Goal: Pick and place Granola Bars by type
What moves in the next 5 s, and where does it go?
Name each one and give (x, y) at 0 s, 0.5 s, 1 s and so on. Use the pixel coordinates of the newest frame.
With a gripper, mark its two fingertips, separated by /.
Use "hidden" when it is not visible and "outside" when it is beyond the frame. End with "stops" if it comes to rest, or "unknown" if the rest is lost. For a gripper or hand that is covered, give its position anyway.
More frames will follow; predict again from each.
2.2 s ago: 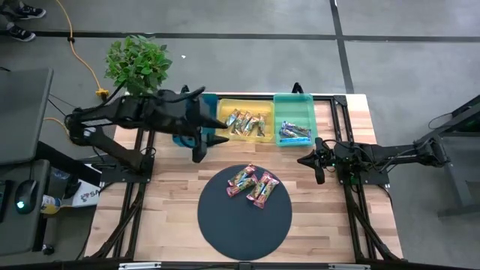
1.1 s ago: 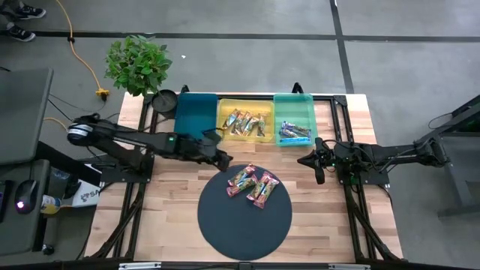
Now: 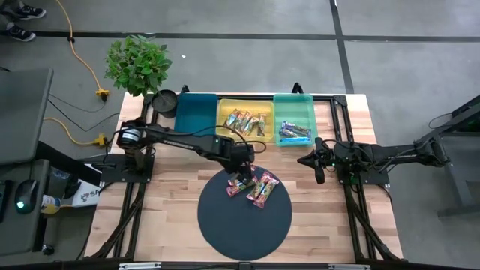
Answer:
pink granola bar: (241, 175) (241, 175) (241, 175) (241, 175) (241, 175) (241, 175) (241, 174) (245, 169) (263, 149) (282, 129) (280, 126)
robot's left gripper: (237, 169)/(245, 176) (236, 162)/(242, 171) (237, 162)/(243, 171) (239, 167)/(245, 175) (238, 171)/(244, 180) (238, 171)/(244, 179) (239, 173)/(242, 177) (239, 173)/(241, 177) (264, 154)/(266, 158) (279, 131)/(281, 137) (277, 129)/(279, 135)

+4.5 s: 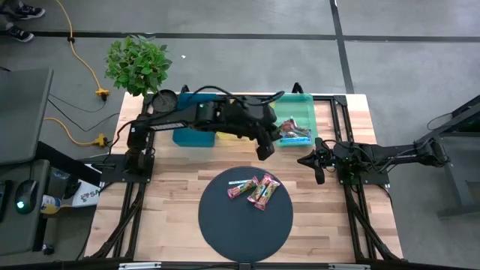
pink granola bar: (282, 129) (280, 126) (277, 124) (241, 106) (205, 89) (192, 78) (184, 67) (187, 67) (192, 87) (199, 110) (206, 126)
robot's left gripper: (279, 131)/(281, 137) (277, 129)/(279, 135) (276, 125)/(278, 131) (246, 103)/(248, 110) (202, 84)/(204, 91) (182, 69)/(187, 73) (181, 68)/(188, 70) (183, 67)/(190, 68) (188, 87)/(194, 88) (197, 110)/(202, 111) (197, 117)/(202, 118)

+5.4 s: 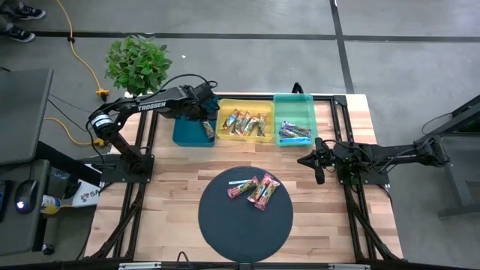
robot's left gripper: (199, 118)/(203, 118) (203, 119)/(207, 120) (211, 126)/(214, 128) (224, 129)/(226, 133) (226, 140)/(227, 146) (225, 152)/(229, 164) (231, 168)/(235, 178) (233, 174)/(237, 184) (239, 171)/(243, 182) (241, 176)/(245, 186) (243, 177)/(248, 187)

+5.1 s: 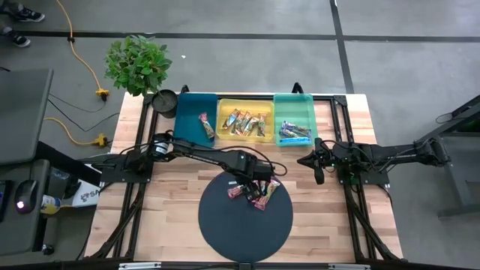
pink granola bar: (243, 187) (243, 187) (243, 187) (243, 187) (244, 189) (250, 182) (257, 172) hidden (218, 109) (216, 103) (192, 84)
robot's left gripper: (244, 176)/(249, 186) (242, 180)/(247, 190) (243, 184)/(247, 193) (243, 184)/(247, 193) (244, 187)/(246, 192) (251, 180)/(252, 183) (259, 164)/(260, 168) (247, 132)/(249, 136) (224, 107)/(227, 111) (219, 101)/(223, 106) (193, 79)/(198, 81)

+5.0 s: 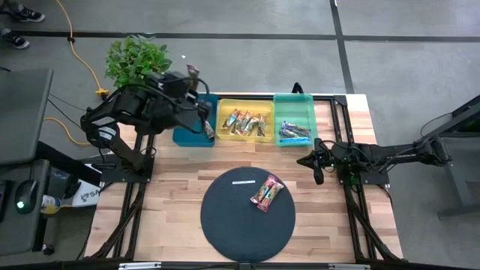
pink granola bar: (192, 84) (193, 80) (194, 87) (195, 93) (197, 114) (197, 124) (198, 127) (197, 127) (197, 127) (197, 127) hidden
robot's left gripper: (193, 79)/(198, 81) (192, 76)/(197, 78) (184, 69)/(188, 70) (193, 88)/(196, 88) (196, 112)/(199, 113) (196, 122)/(199, 122) (197, 124)/(201, 124) (208, 121)/(213, 122) (231, 110)/(235, 113) (238, 110)/(240, 116) (238, 126)/(237, 133)

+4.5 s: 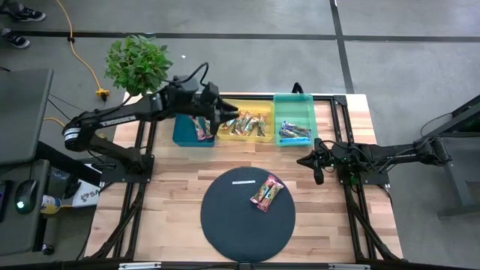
robot's left gripper: (238, 110)/(240, 116) (238, 126)/(237, 133) (239, 132)/(237, 139) (229, 139)/(227, 146) (224, 150)/(222, 158) (253, 158)/(255, 163) (273, 165)/(278, 170) (268, 180)/(272, 185) (265, 187)/(269, 192) (261, 181)/(269, 189) (259, 180)/(266, 188)

